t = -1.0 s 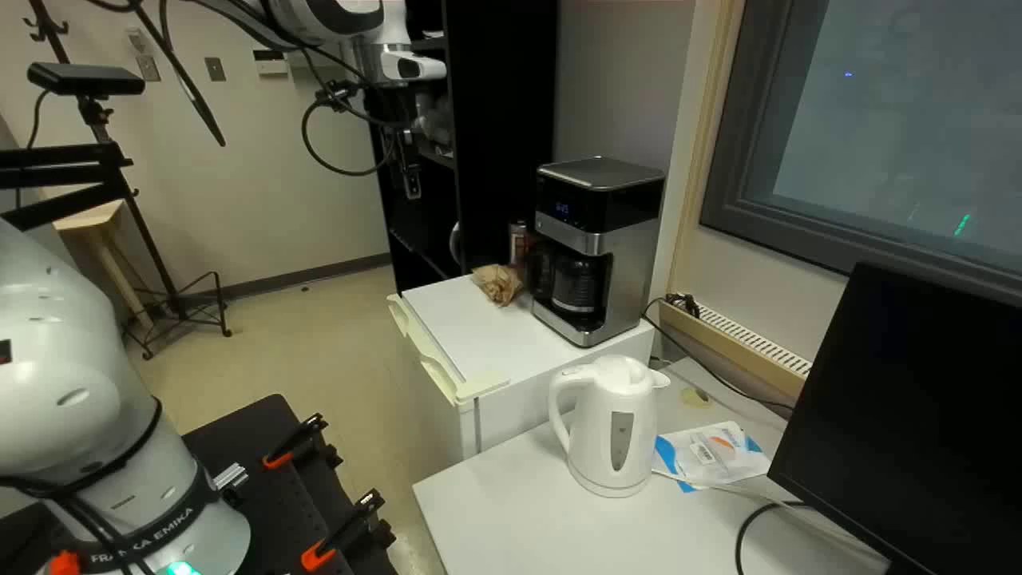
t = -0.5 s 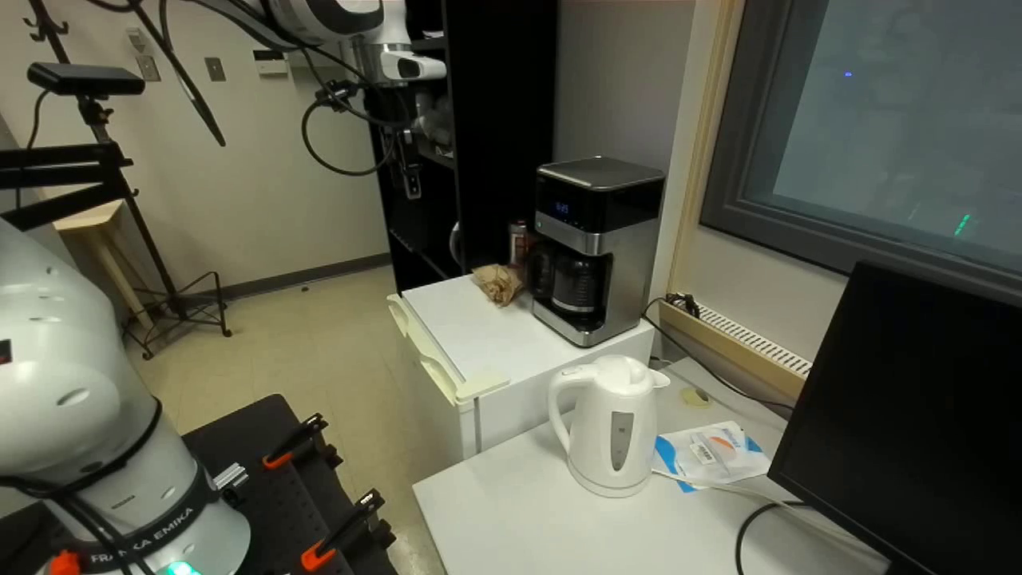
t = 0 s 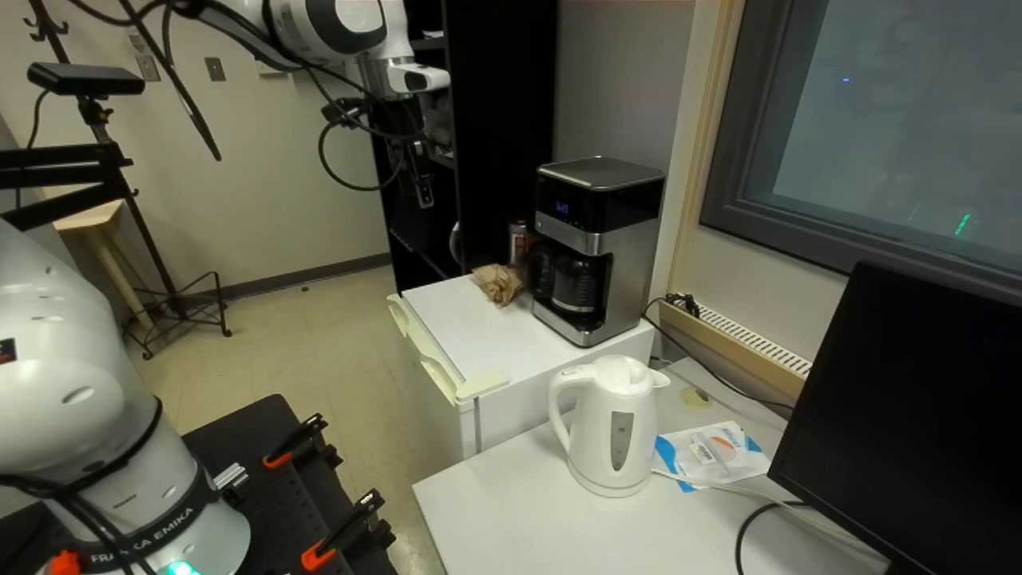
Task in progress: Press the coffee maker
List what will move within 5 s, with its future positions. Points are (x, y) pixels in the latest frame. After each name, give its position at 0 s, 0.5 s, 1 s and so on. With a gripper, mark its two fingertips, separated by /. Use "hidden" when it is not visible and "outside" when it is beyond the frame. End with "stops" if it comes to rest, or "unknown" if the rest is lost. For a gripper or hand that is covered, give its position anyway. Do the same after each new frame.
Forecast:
gripper: (429, 206)/(412, 197) (463, 225)/(433, 219) (488, 239)/(448, 241) (514, 245)/(472, 264) (525, 215)/(502, 232) (518, 220)/(517, 220) (517, 237)/(515, 238) (517, 253)/(517, 254) (537, 255)/(537, 256) (545, 240)/(544, 241) (549, 235)/(549, 236)

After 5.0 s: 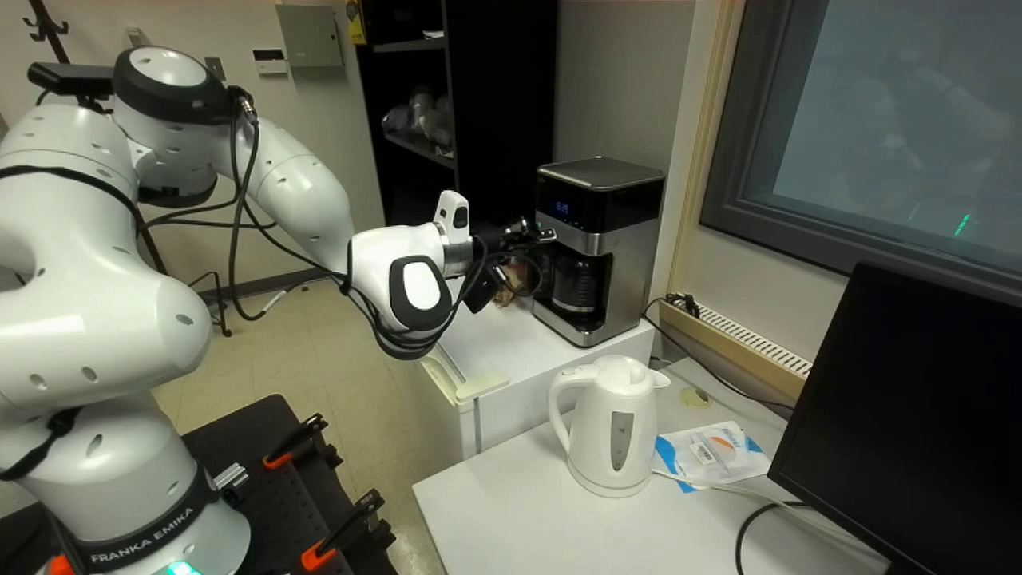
gripper: (549, 235)/(549, 236) (555, 233)/(555, 234) (562, 234)/(561, 235) (570, 234)/(570, 234) (572, 233)/(572, 233) (572, 233)/(572, 234) (571, 231)/(570, 232) (563, 222)/(563, 223) (557, 222)/(556, 222) (552, 237)/(551, 238) (538, 269)/(537, 269)

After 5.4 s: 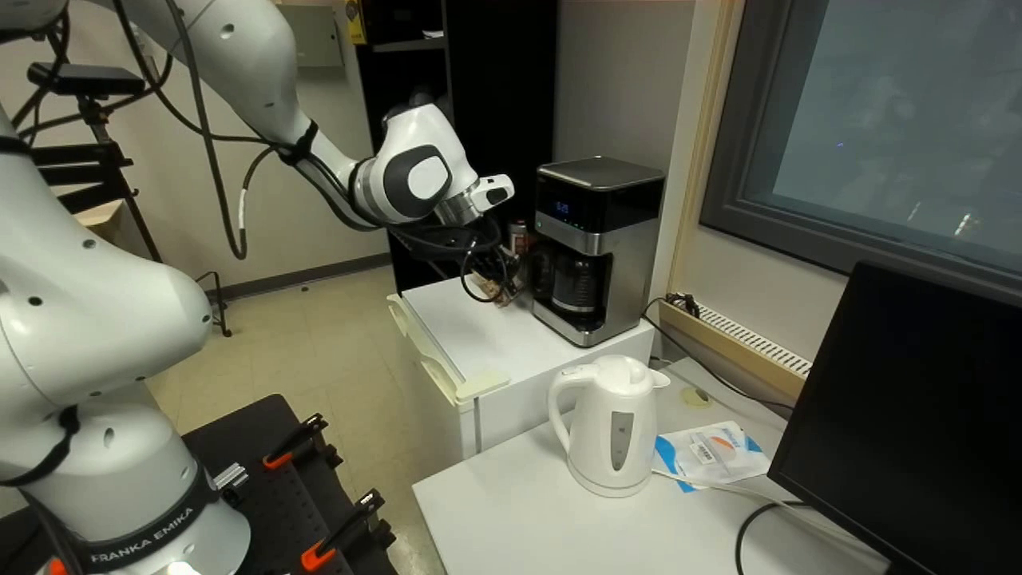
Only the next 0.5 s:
gripper: (515, 295)/(514, 295) (486, 306)/(485, 306)

